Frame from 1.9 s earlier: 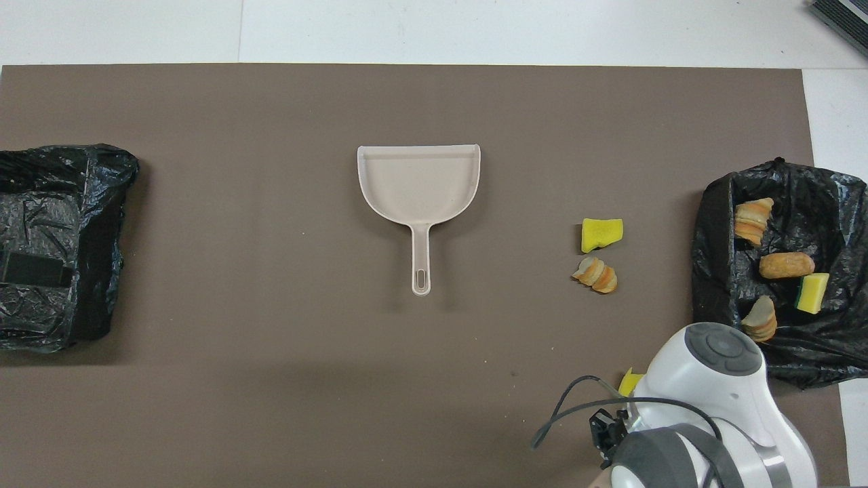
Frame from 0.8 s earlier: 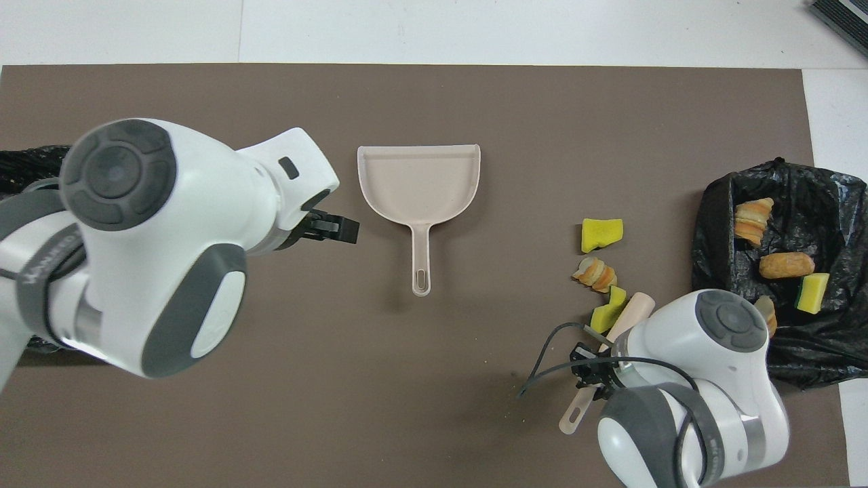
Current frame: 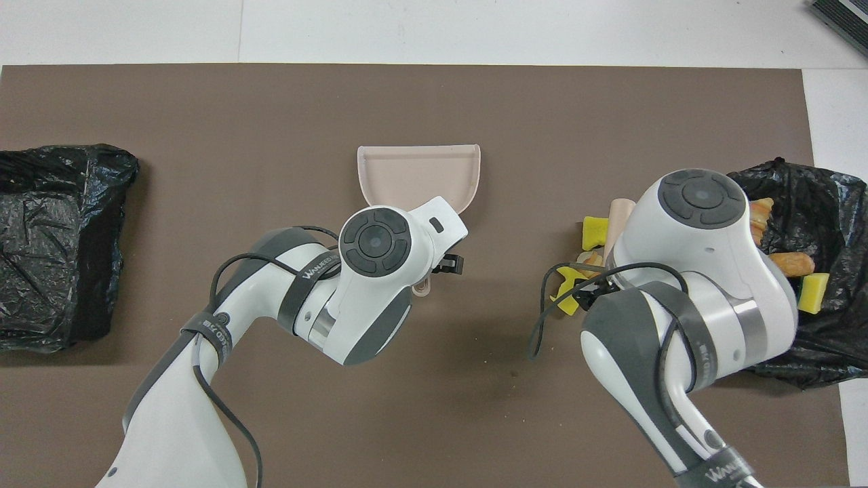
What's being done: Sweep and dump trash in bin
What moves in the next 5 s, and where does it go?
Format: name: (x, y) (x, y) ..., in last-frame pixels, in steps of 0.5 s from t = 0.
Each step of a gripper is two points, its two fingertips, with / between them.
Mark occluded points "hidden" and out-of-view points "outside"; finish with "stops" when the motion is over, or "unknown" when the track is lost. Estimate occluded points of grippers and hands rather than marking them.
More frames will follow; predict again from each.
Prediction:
beige dustpan: (419, 197) (423, 195) (427, 194) (393, 189) (329, 197) (311, 220) (317, 226) (341, 238) (351, 244) (361, 248) (374, 253)
beige hand brush: (609, 277) (632, 281) (655, 286) (645, 288) (623, 292) (606, 296) (599, 298) (562, 300) (541, 302) (532, 301) (512, 301)
yellow and green sponge piece: (601, 233) (601, 232) (602, 232) (596, 233) (581, 237) (568, 239) (564, 240) (535, 239) (517, 239) (508, 238) (489, 237)
yellow sponge piece: (571, 289) (571, 289) (571, 289) (571, 289) (565, 292) (555, 296) (551, 298) (529, 304) (515, 309) (507, 311) (492, 318)
small croissant: (593, 266) (593, 268) (593, 270) (593, 269) (584, 269) (570, 270) (566, 271) (535, 271) (516, 271) (506, 270) (488, 270)
robot's left gripper: (444, 263)/(395, 256) (432, 267)/(407, 264) (417, 265)/(399, 261) (346, 223)/(329, 215) (274, 232)/(263, 217) (233, 254)/(229, 237) (272, 273)/(266, 254) (288, 293)/(271, 246) (288, 281)/(282, 265) (290, 271)/(285, 255) (308, 277)/(305, 261)
robot's right gripper: (621, 315)/(605, 312) (670, 303)/(655, 302) (665, 315)/(650, 316) (651, 317)/(636, 318) (636, 320)/(622, 320) (609, 327)/(594, 326) (591, 330)/(577, 329) (557, 330)/(543, 329) (546, 331)/(533, 329) (544, 331)/(530, 329) (504, 331)/(491, 329)

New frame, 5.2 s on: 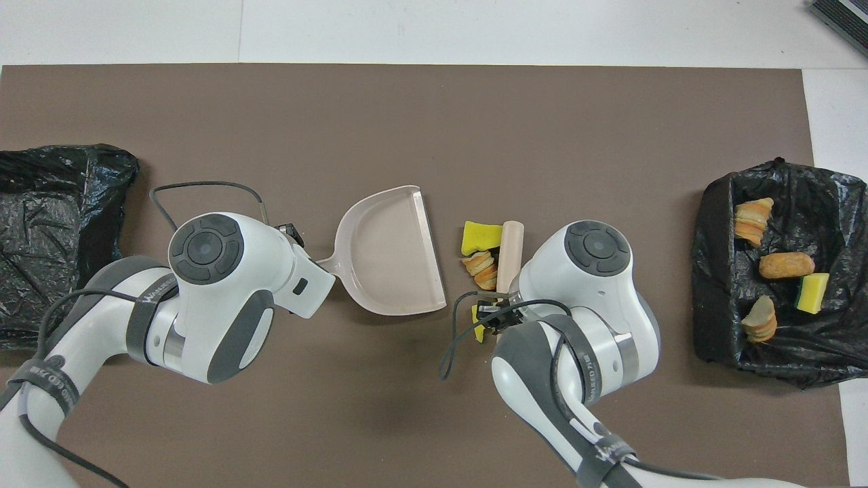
beige dustpan: (377, 255) (372, 256) (372, 256) (343, 267) (320, 278) (330, 290) (335, 295) (332, 291) (319, 277) (300, 255) (181, 214)
beige hand brush: (505, 301) (444, 306) (411, 309) (436, 347) (457, 377) (448, 354) (417, 349) (370, 365) (385, 361) (430, 363) (426, 393)
yellow and green sponge piece: (481, 237) (434, 241) (427, 249) (401, 257) (378, 265) (389, 277) (378, 283) (344, 277) (331, 265) (306, 241) (185, 200)
yellow sponge piece: (486, 321) hidden hidden hidden (464, 335) (444, 312) (405, 297) (356, 292) (354, 278) (346, 249) (223, 193)
small croissant: (480, 270) (436, 272) (396, 270) (377, 286) (361, 301) (370, 313) (367, 321) (350, 321) (345, 303) (335, 272) (223, 221)
robot's left gripper: (307, 278)/(304, 262) (305, 280)/(301, 264) (304, 280)/(300, 264) (258, 278)/(254, 262) (247, 300)/(245, 283) (266, 313)/(265, 296) (265, 314)/(264, 297) (260, 310)/(258, 293) (246, 304)/(240, 288) (218, 291)/(210, 276) (116, 271)/(104, 258)
robot's right gripper: (491, 334)/(478, 331) (441, 341)/(427, 338) (410, 345)/(395, 341) (425, 378)/(412, 369) (435, 410)/(425, 398) (433, 374)/(421, 367) (411, 391)/(397, 391) (372, 399)/(356, 398) (403, 396)/(387, 394) (456, 410)/(440, 409) (441, 440)/(426, 441)

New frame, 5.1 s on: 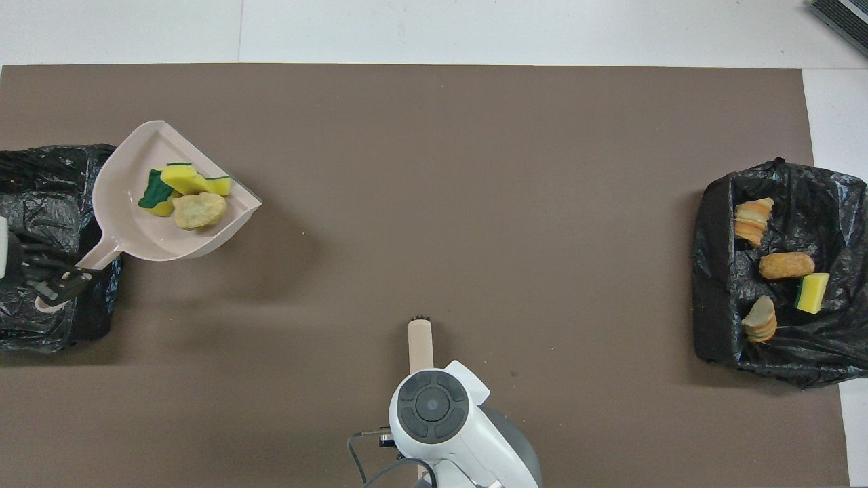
beige dustpan: (155, 205) (30, 203) (9, 222) (3, 246) hidden hidden hidden (4, 212) (36, 153) (214, 161) (344, 168)
yellow and green sponge piece: (159, 191) (9, 197) hidden hidden hidden (4, 214) (4, 214) hidden (1, 214) hidden (1, 214)
yellow sponge piece: (195, 180) (44, 172) (13, 184) hidden hidden hidden hidden (37, 211) (37, 211) hidden (37, 211)
small croissant: (198, 210) (56, 202) (17, 211) hidden (27, 252) (60, 236) (61, 236) (61, 236) (61, 236) hidden (61, 236)
robot's left gripper: (94, 273)/(81, 260) outside outside outside outside outside outside outside outside (175, 232)/(154, 222) (325, 243)/(305, 237)
robot's right gripper: (435, 440)/(420, 441) (447, 436)/(415, 437) (490, 403)/(430, 405) (554, 329)/(488, 334) (689, 253)/(620, 276) (792, 233)/(718, 248) (820, 234)/(744, 234) (816, 241)/(741, 240) stops

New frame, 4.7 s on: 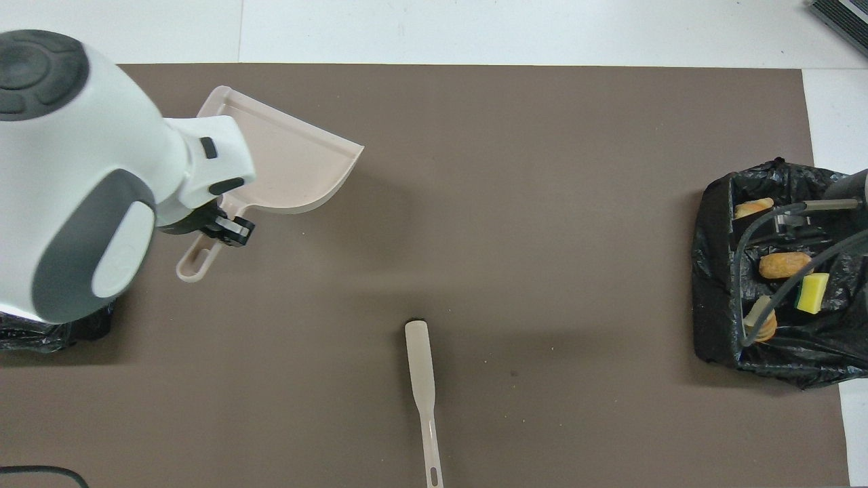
beige dustpan: (271, 164) (378, 169) (413, 178) (420, 191) stops
robot's left gripper: (225, 235)/(204, 226) (368, 244)/(349, 240) (414, 245)/(396, 243) (423, 252)/(406, 251) (428, 249)/(411, 249) (416, 225)/(369, 229) (331, 208)/(275, 210) (213, 221)/(150, 214) (132, 236)/(59, 230) (45, 264)/outside (49, 259)/outside

